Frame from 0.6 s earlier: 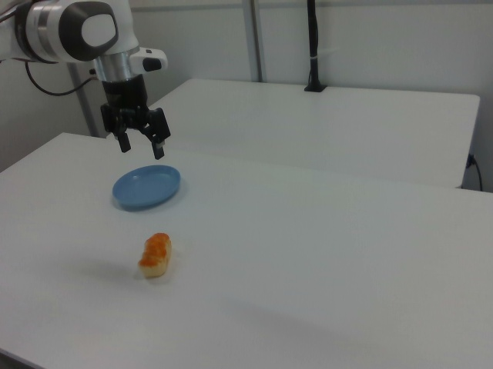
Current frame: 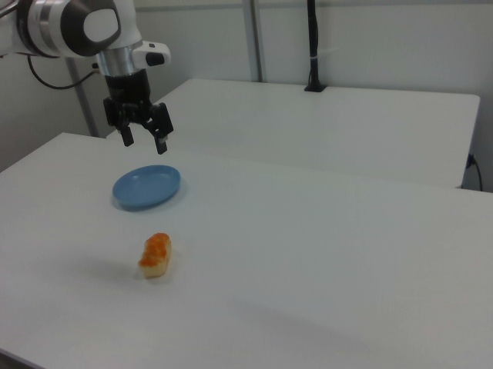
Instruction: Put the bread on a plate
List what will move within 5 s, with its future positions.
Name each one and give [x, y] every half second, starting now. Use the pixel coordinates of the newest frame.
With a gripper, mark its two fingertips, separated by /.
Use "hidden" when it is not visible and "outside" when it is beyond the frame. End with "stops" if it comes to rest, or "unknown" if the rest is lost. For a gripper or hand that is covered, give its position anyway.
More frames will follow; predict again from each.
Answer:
orange-topped bread roll: [156, 254] [156, 254] [156, 254] [156, 254] [156, 254] [156, 254] [156, 253] [158, 252] [158, 247] [152, 191] [155, 187]
gripper: [163, 151]/[132, 145] [163, 152]/[132, 145] [162, 151]/[131, 145] [162, 152]/[131, 146] [162, 153]/[131, 147] [158, 181]/[125, 176] [168, 220]/[135, 219] [171, 253]/[139, 255] [172, 255]/[154, 257] [165, 199]/[149, 197] [159, 185]/[145, 180]

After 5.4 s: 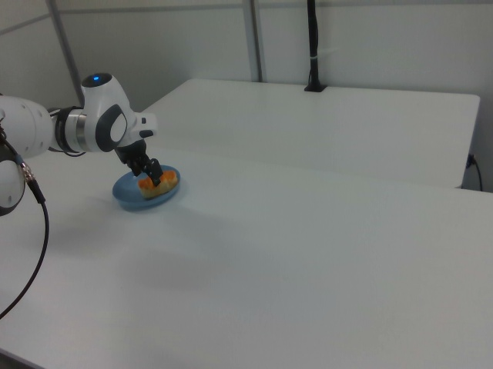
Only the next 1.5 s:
gripper: [158, 185]/[141, 176] [154, 173]/[133, 163] [162, 158]/[138, 151] [177, 154]/[147, 147]

